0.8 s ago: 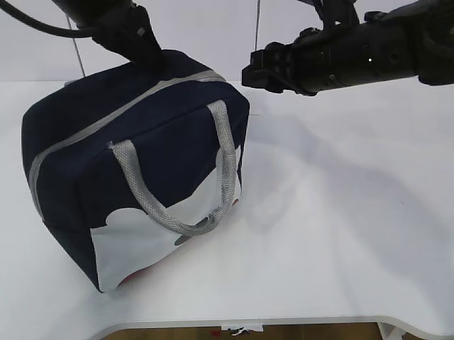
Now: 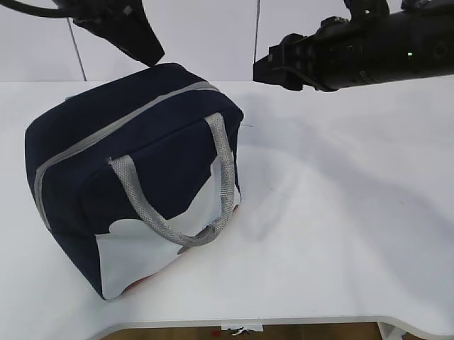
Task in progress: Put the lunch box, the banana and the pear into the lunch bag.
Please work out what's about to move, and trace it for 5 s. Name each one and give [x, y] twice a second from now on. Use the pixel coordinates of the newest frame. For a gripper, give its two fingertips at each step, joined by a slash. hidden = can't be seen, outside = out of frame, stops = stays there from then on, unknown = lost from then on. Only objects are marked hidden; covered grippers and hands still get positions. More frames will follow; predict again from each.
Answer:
robot's left gripper: [139, 52]/[151, 58] outside/[82, 3] outside outside outside stops
robot's right gripper: [259, 72]/[279, 73] [253, 56]/[273, 57] [267, 34]/[288, 35] [300, 35]/[321, 34] [316, 69]/[336, 65] [342, 98]/[361, 91] [343, 111]/[361, 103] [348, 101]/[368, 94] [355, 91]/[376, 85] [363, 80]/[386, 76] [419, 34]/[447, 33]

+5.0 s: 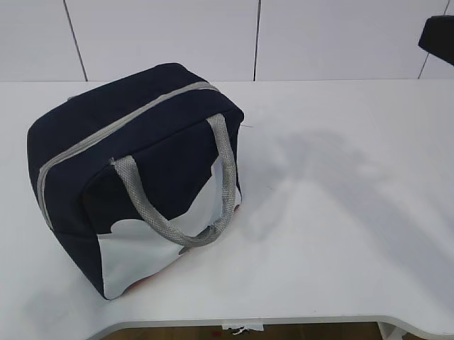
robot's right gripper: [420, 32]/[449, 32] [421, 33]/[451, 31] [440, 27]/outside outside outside outside stops

